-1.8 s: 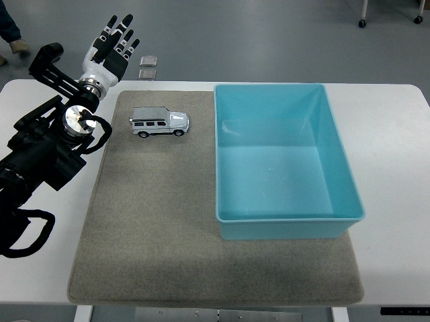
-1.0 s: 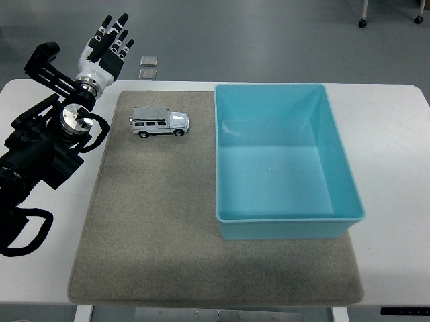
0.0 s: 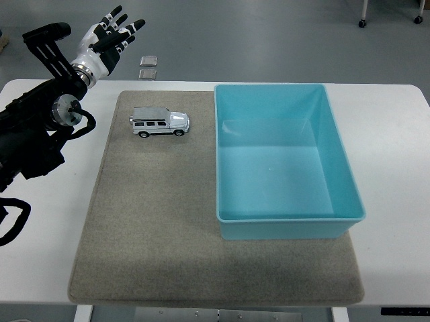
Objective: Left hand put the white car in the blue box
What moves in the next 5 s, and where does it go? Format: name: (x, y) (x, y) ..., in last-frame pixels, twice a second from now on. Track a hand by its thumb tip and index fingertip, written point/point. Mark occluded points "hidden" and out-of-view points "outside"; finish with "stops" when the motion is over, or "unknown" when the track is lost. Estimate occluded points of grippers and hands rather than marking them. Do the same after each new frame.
white toy car: (159, 122) (159, 122) (159, 122) (159, 122) (159, 122) (159, 122) (159, 122) (159, 122) (160, 121) (162, 116) (163, 109)
left robot hand: (144, 21)/(121, 7) (168, 54)/(153, 23) (181, 81)/(178, 38) (179, 99)/(191, 52) (169, 119)/(195, 76) (161, 127)/(186, 87) (155, 134)/(177, 95) (157, 134)/(178, 98) (160, 132)/(179, 102) (163, 124)/(175, 107) (164, 117)/(175, 99)

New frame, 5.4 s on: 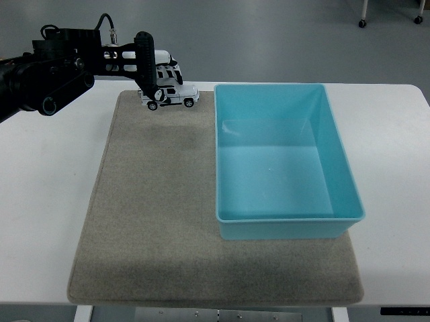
white toy car: (169, 95) (191, 68) (231, 74) (262, 101) (268, 122) (263, 129) (262, 136) (260, 139) stops
left robot hand: (170, 102)/(181, 85) (191, 75)/(204, 56) (229, 82)/(245, 62) (259, 110)/(277, 91) (265, 130)/(282, 113) (259, 138)/(276, 121) (260, 143)/(277, 125) (259, 144)/(280, 123) (260, 140)/(288, 111) (258, 106)/(289, 58) (241, 73)/(259, 14)

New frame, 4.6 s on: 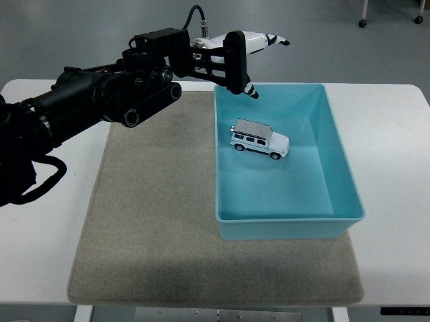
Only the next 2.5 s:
left robot hand: (257, 98)/(289, 44) (236, 65)/(249, 6) (213, 37)/(187, 0) (205, 31)/(179, 5) (213, 25)/(193, 2) (212, 24)/(192, 1)

